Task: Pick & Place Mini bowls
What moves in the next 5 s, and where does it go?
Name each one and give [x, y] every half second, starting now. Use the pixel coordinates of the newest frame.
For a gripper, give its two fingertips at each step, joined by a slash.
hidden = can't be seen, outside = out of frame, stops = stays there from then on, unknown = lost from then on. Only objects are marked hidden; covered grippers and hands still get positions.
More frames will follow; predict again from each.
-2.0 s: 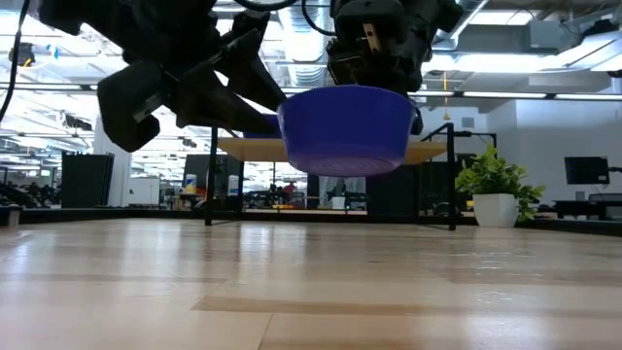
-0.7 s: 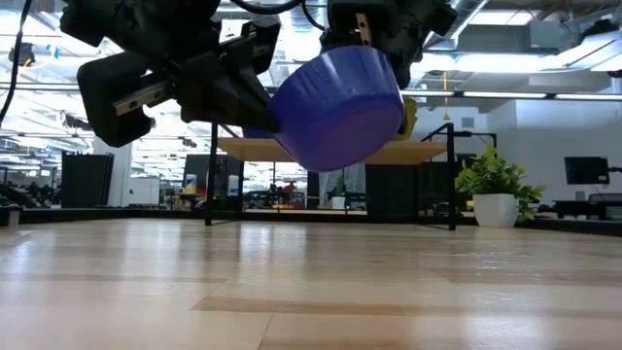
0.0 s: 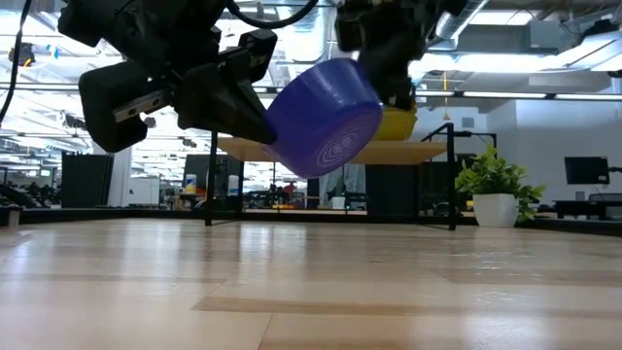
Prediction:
purple plastic bowl: [322, 118] [307, 94] [293, 71] [280, 59] [278, 94] [277, 102] [275, 105] [272, 108] [269, 112] [269, 119] [269, 123]
robot's left gripper: [275, 135]/[275, 135] [289, 126]/[289, 126] [282, 34]/[282, 34] [274, 45]/[274, 45] [279, 92]/[279, 92] [276, 94]/[276, 94] [273, 96]/[274, 97] [273, 96]/[274, 97] [273, 95]/[274, 95] [268, 104]/[268, 104] [269, 104]/[269, 106]
robot's right gripper: [356, 93]/[360, 112] [395, 42]/[394, 54] [433, 17]/[426, 30] [443, 73]/[436, 84] [433, 84]/[426, 95] [425, 107]/[419, 116] [425, 102]/[418, 111] stops

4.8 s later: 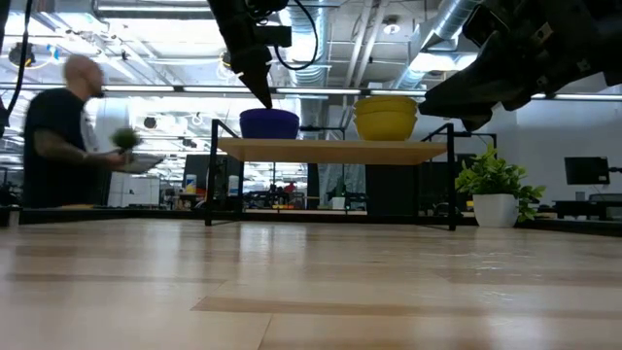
robot's left gripper: [269, 105]/[269, 105] [267, 98]/[268, 100] [247, 28]/[249, 23] [223, 49]/[221, 40] [194, 89]/[191, 81] [171, 97]/[166, 89] [170, 117]/[164, 108] [165, 114]/[157, 104] stops
robot's right gripper: [425, 102]/[418, 111] [425, 102]/[418, 111] [424, 102]/[418, 111] [415, 92]/[410, 102] [414, 86]/[409, 96] [420, 78]/[413, 90] [433, 39]/[421, 56] outside outside [575, 10]/[547, 27] [558, 27]/[535, 43]

